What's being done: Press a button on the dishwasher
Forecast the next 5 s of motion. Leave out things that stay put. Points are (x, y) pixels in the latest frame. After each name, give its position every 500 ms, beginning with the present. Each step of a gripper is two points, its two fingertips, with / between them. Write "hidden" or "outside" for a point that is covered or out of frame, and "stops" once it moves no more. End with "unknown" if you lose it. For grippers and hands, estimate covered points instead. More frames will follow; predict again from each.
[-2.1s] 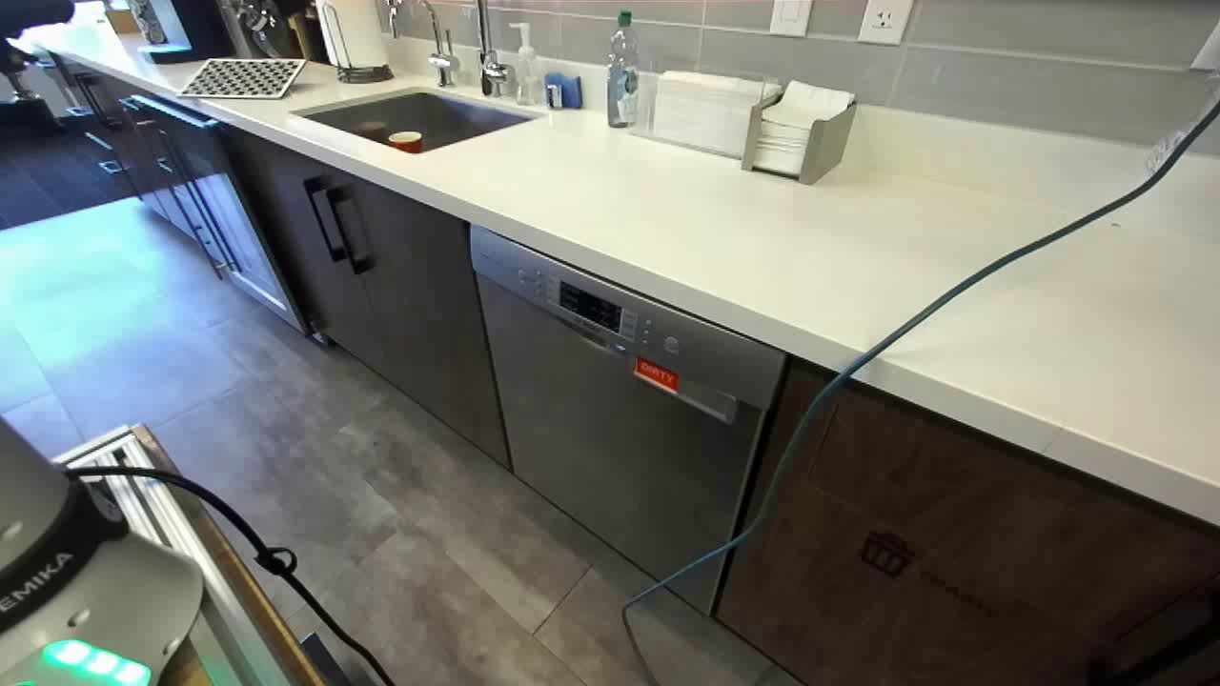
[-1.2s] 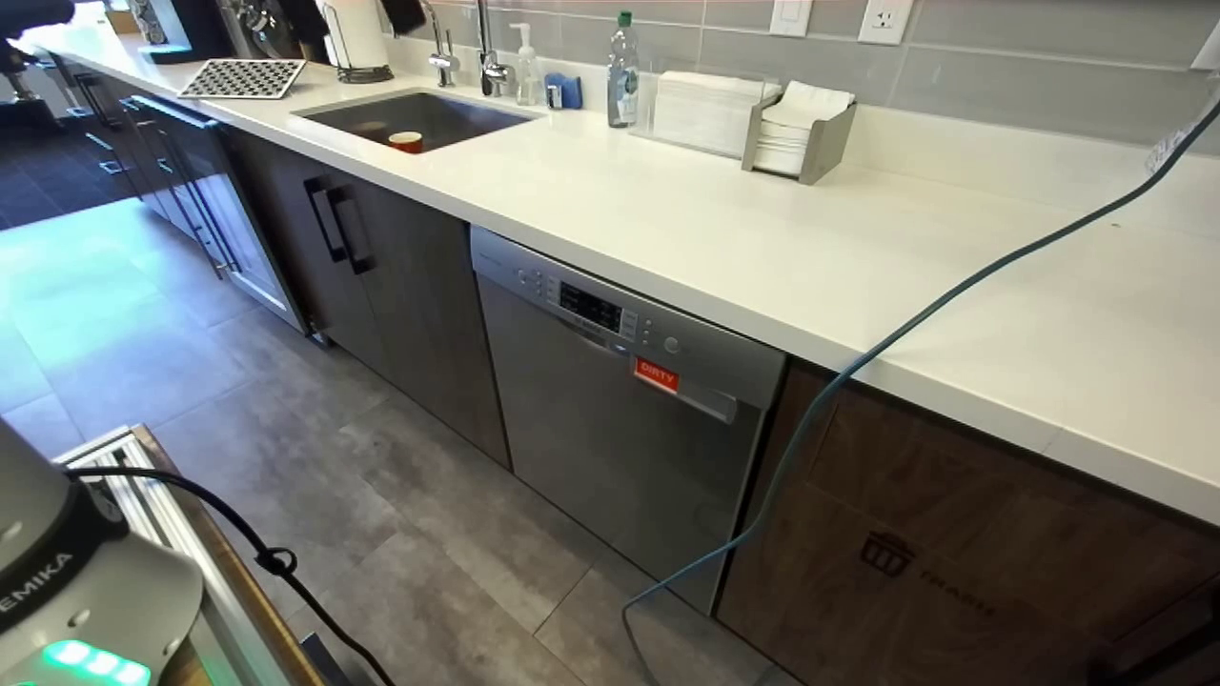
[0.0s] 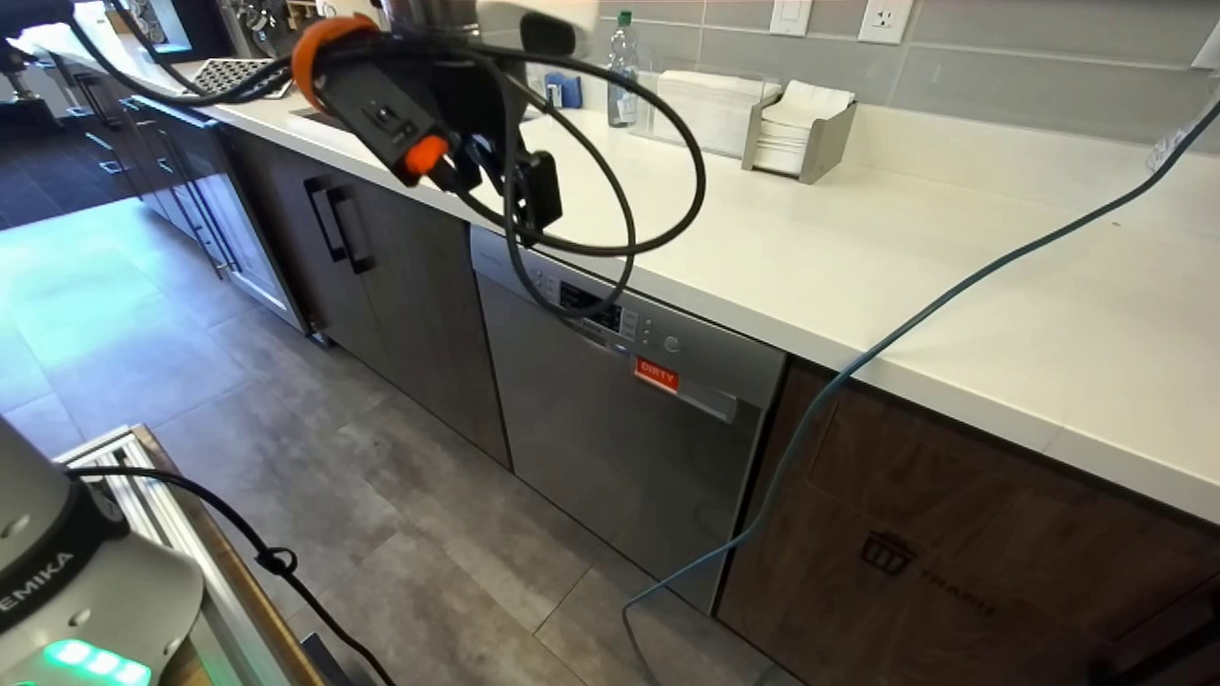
gripper: (533, 242)/(478, 191) (534, 279)/(493, 222) (562, 304)/(533, 242) (578, 330)/(559, 267) (590, 342)/(583, 304) (607, 341)/(606, 337) (627, 344)/(627, 344) (639, 345)/(639, 344) stops

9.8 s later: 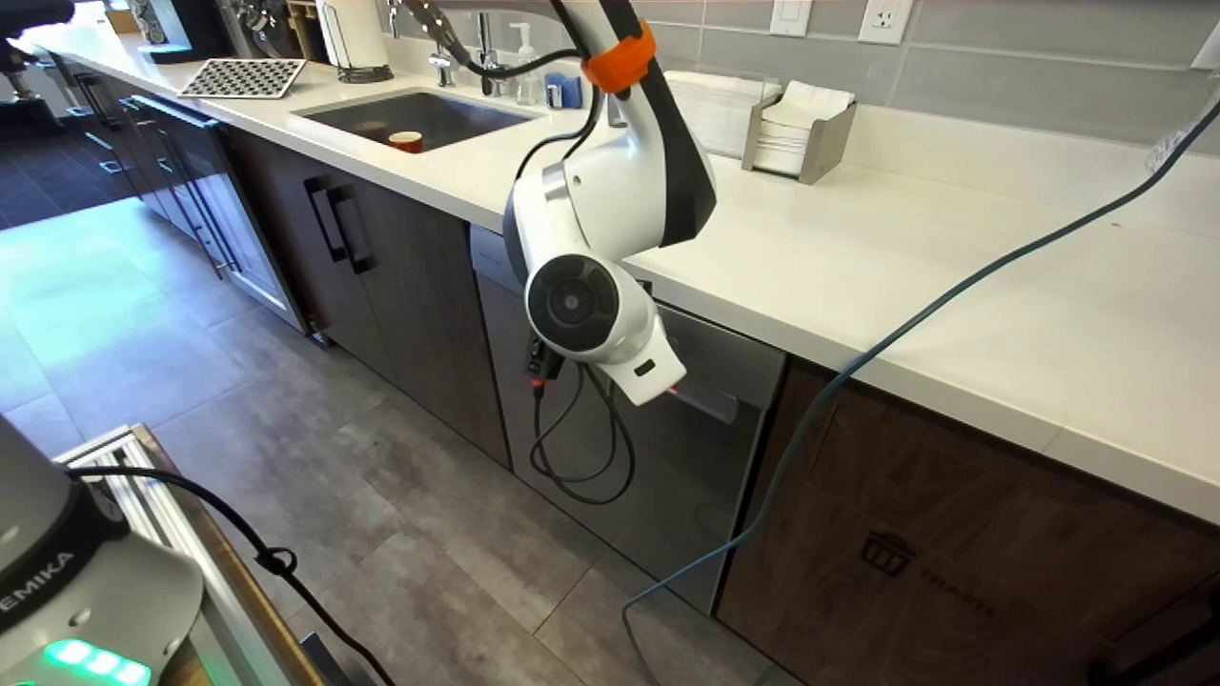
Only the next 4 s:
gripper: (642, 336)/(642, 335) (642, 336)/(642, 335) (644, 340)/(645, 332) (650, 367)/(651, 325) (643, 404)/(636, 343) (616, 414)/(591, 359) (618, 395)/(577, 351) (616, 348)/(564, 311) (587, 283)/(531, 248)

